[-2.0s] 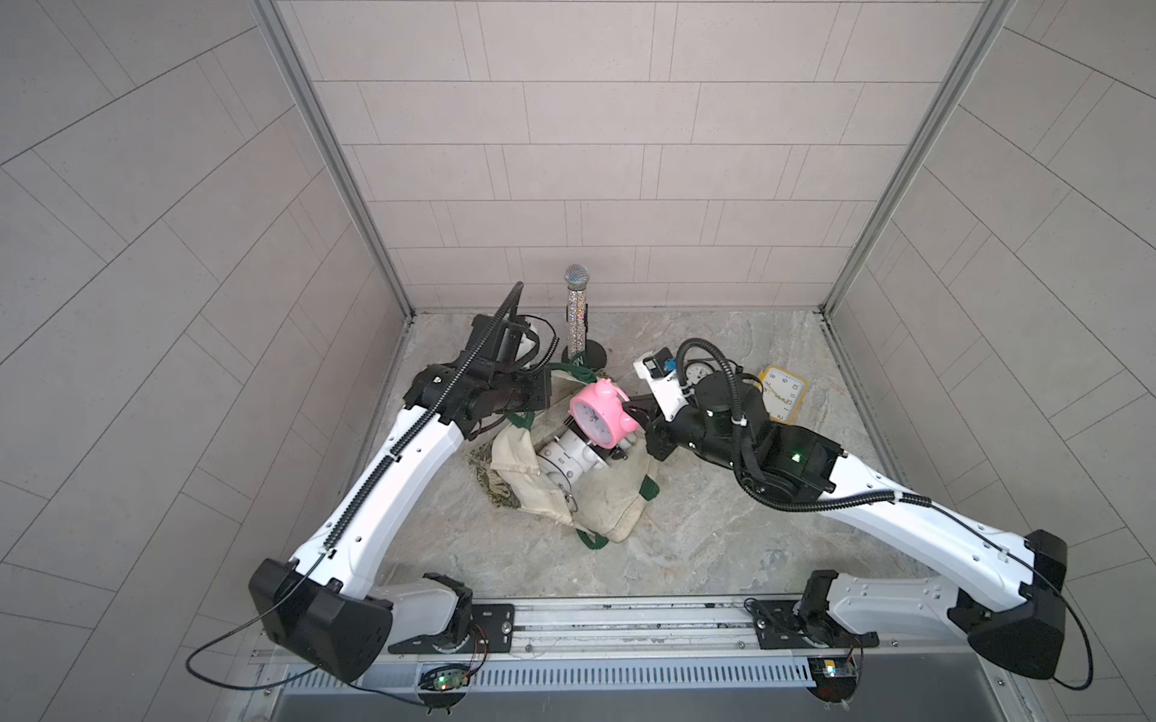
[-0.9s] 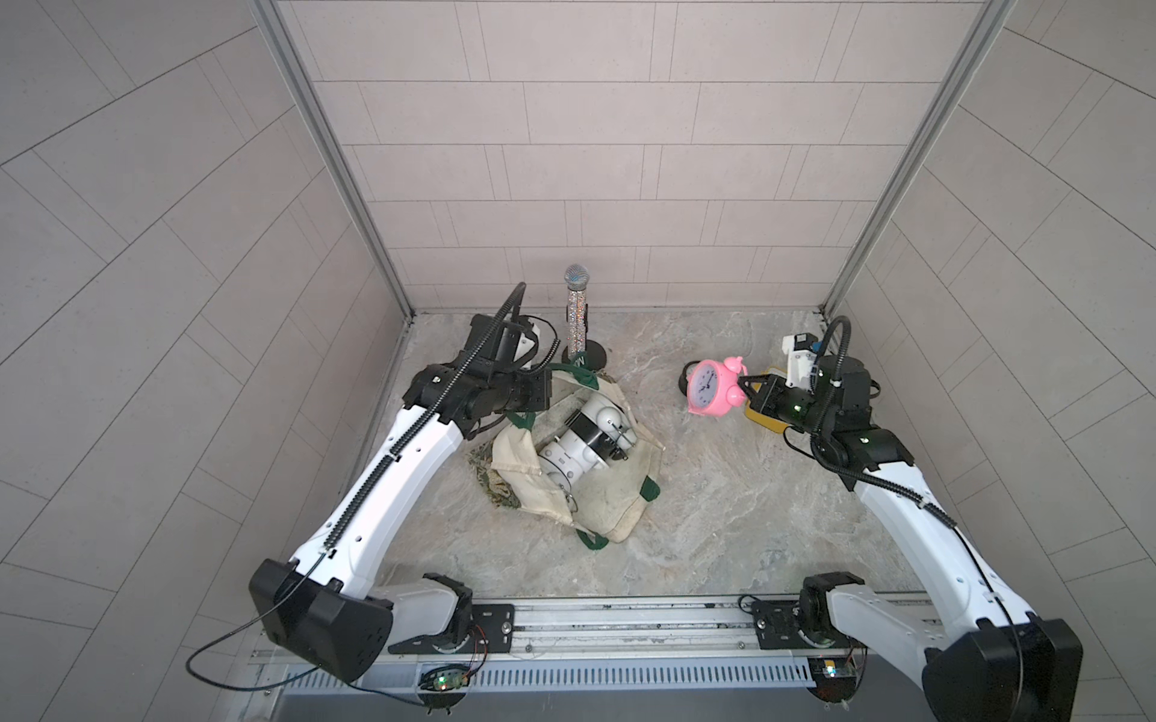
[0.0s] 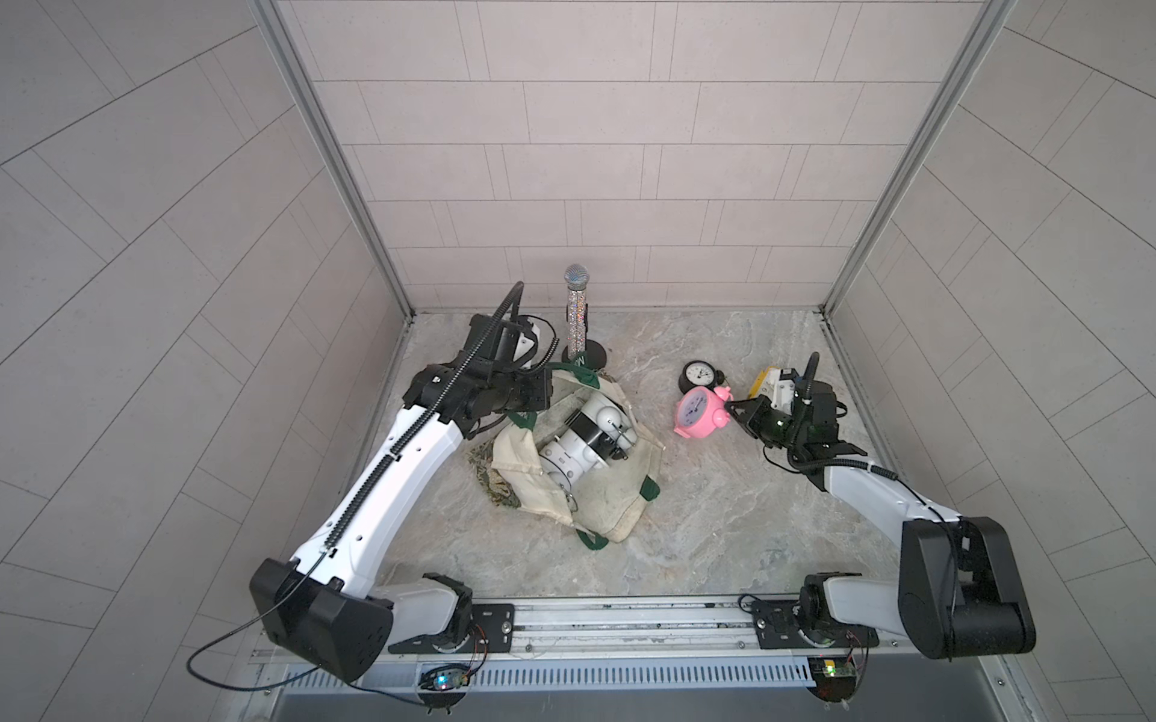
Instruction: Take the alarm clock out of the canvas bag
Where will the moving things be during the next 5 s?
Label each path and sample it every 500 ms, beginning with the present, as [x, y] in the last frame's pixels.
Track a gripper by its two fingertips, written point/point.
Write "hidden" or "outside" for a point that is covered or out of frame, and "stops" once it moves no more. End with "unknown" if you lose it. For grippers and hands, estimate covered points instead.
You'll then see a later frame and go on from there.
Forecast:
right gripper: [726, 403]/[726, 408] [732, 410]/[732, 415] [730, 421]/[730, 426] [726, 426]/[726, 431] [728, 422]/[728, 433] [733, 383]/[746, 403] [699, 366]/[710, 388] [657, 409]/[660, 430] [616, 452]/[610, 471] [583, 475]/[573, 492] [565, 466]/[557, 481]

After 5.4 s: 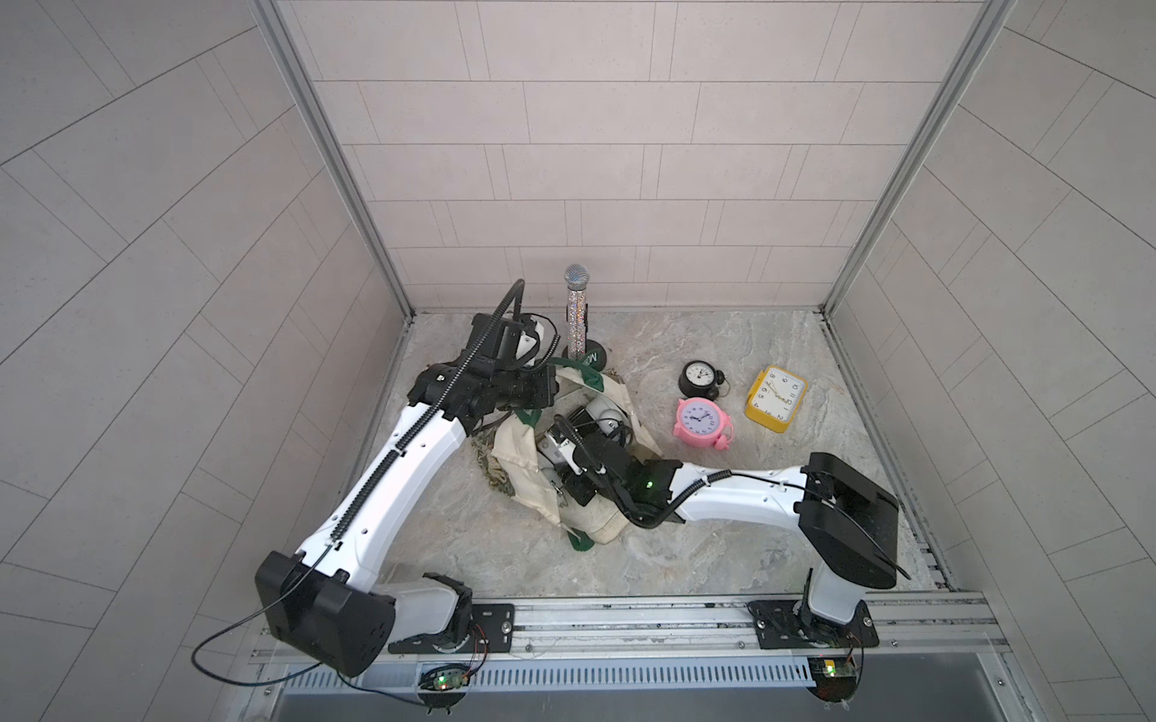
right gripper: [551, 458]/[544, 473] [548, 449]/[542, 464] [546, 442]/[540, 457] [539, 436]/[534, 450] [538, 430]/[532, 445] [543, 425]/[538, 440] [547, 423]/[541, 438] [543, 426]/[537, 441] stops

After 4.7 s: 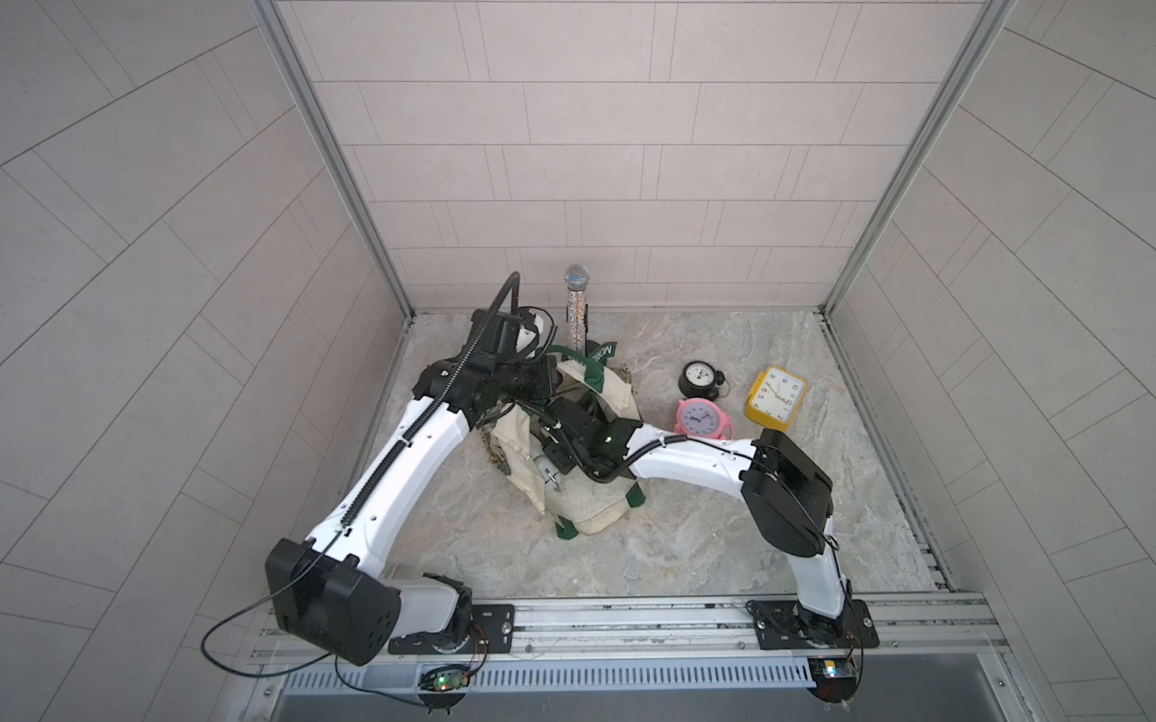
white square alarm clock: hidden hidden hidden hidden [578, 433] [590, 427] [620, 397] [702, 368] [741, 412] [771, 445] [783, 438]
right gripper: [536, 430]/[531, 442] [535, 431]/[531, 440] [539, 431]/[535, 438] [557, 432]/[553, 440] [580, 434]/[576, 441] [595, 427]/[590, 435] [630, 396]/[626, 403] [714, 365]/[712, 371] [750, 407]/[750, 413] [779, 439]/[778, 445] [792, 433]/[790, 439]

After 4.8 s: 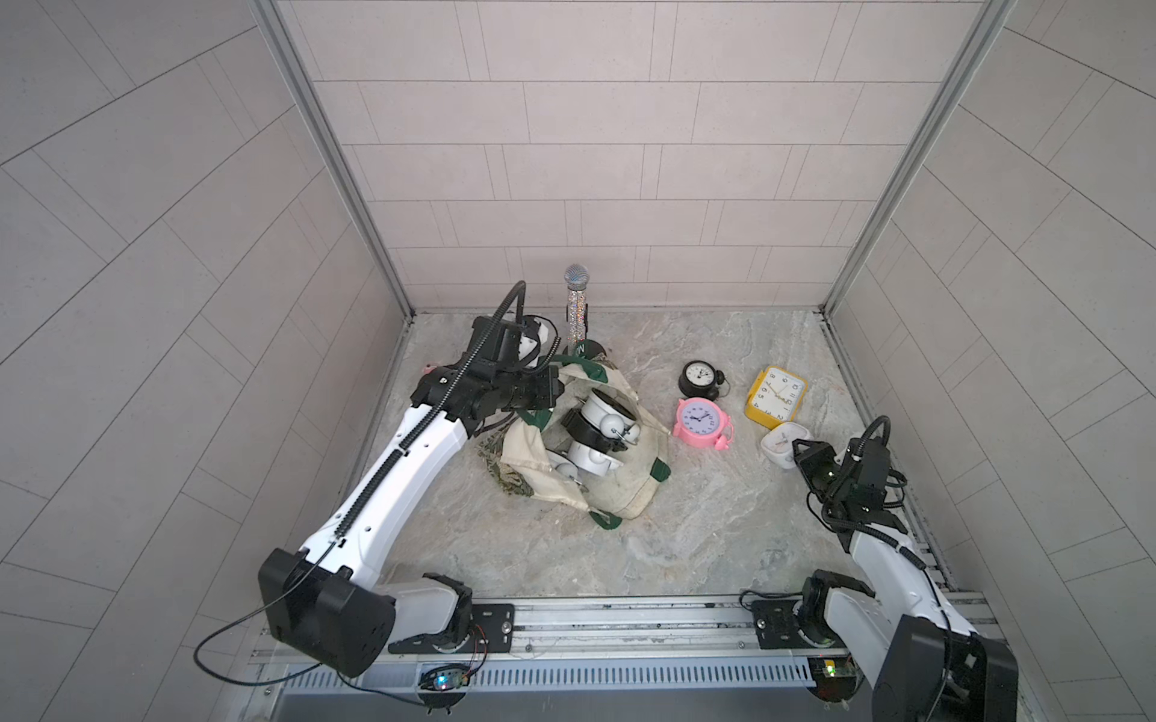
white square alarm clock: [786, 446] [779, 426] stops
yellow square alarm clock: [777, 397] [770, 382] stops
right gripper: [795, 440]/[793, 446] [788, 422]/[786, 428] [784, 419]/[786, 430] [790, 419]/[797, 437] [757, 422]/[759, 441] [694, 429]/[685, 449] [630, 437]/[610, 457] [607, 465]/[595, 481] [591, 468]/[582, 482] stops

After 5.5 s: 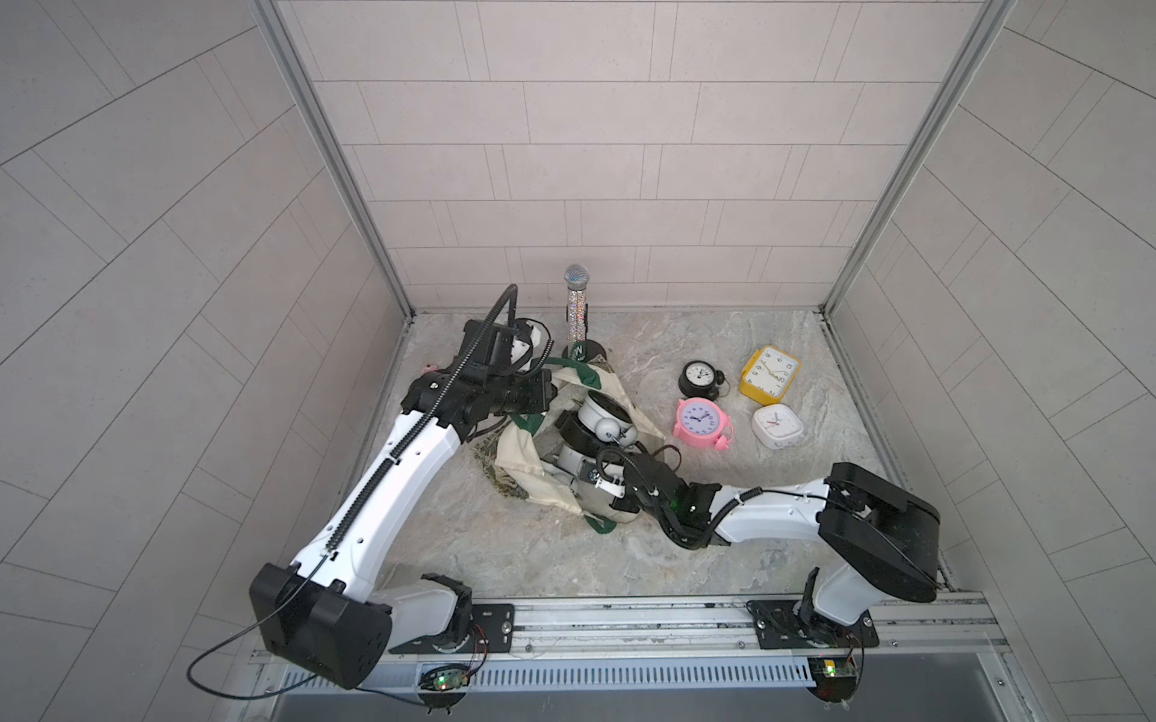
white twin-bell alarm clock: [578, 460] [589, 451] [601, 441] [612, 431] [661, 383] [725, 373] [757, 417] [768, 461] [767, 458] stops
right gripper: [582, 469]/[576, 477] [600, 457]/[595, 464] [619, 445]/[615, 452] [638, 433]/[634, 440] [691, 392]/[687, 399] [746, 389]/[743, 396] [771, 431]/[767, 438] [777, 471]/[773, 478] stops

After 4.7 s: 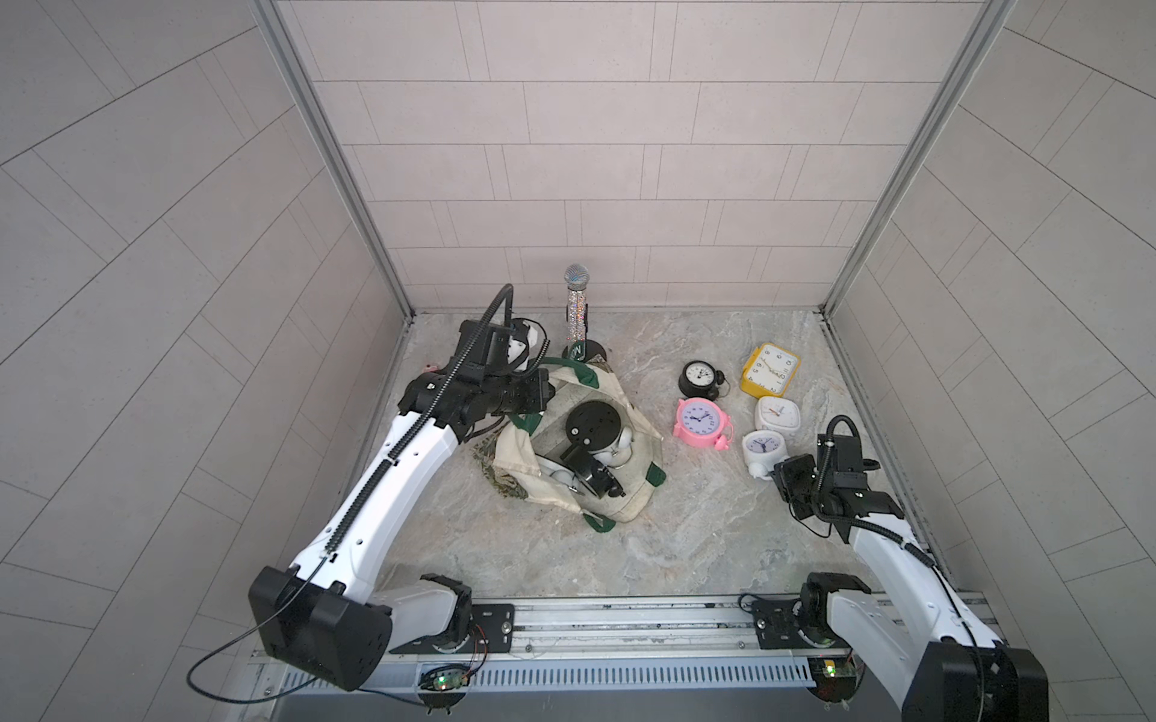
right gripper: [775, 467]/[771, 475] [779, 466]/[775, 474] [783, 468]/[780, 477] [774, 461]/[772, 475] [776, 444]/[783, 467] [730, 402]/[747, 426] [667, 433]/[670, 453] [618, 473]/[604, 489] [609, 475]/[597, 490] [597, 471]/[587, 487] [594, 469]/[585, 484]

